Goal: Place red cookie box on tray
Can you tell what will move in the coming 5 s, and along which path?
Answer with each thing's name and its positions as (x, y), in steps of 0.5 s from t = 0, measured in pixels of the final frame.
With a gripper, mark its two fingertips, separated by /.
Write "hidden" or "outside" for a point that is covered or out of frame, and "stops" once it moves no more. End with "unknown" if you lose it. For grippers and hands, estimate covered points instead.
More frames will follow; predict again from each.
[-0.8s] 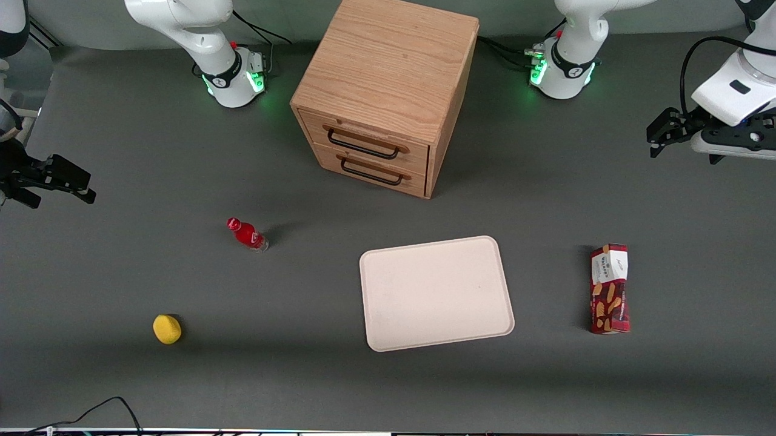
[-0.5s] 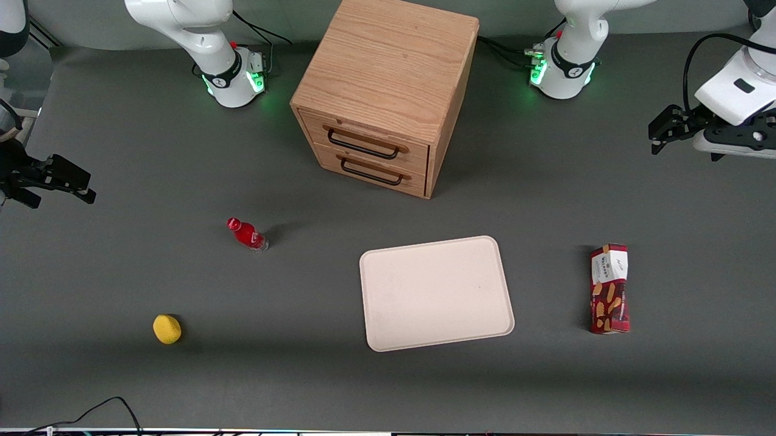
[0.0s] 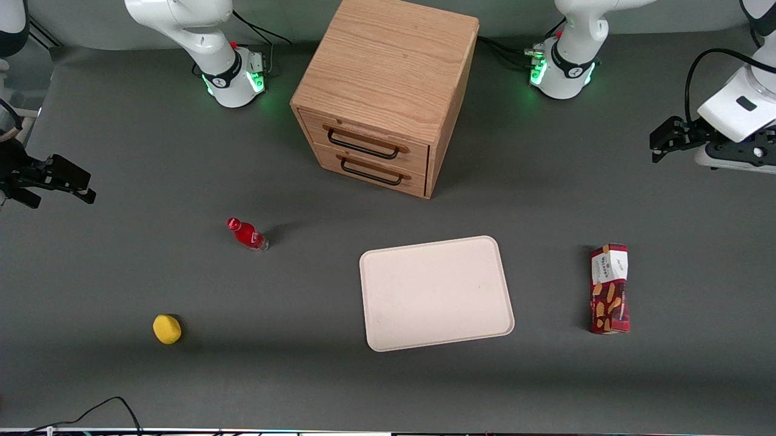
red cookie box: (610, 288) (610, 288) (610, 288) (610, 288) (612, 289) (601, 290) (550, 285) (500, 279) (484, 278) stops
gripper: (655, 160)/(709, 166) (656, 187)/(709, 195) (625, 278)/(668, 287) (599, 298)/(637, 308) (608, 299)/(621, 303) (609, 299)/(613, 300) (536, 279)/(539, 279) (487, 286)/(490, 285) (480, 288)/(489, 286) (480, 291)/(515, 284) (588, 261)/(637, 262)

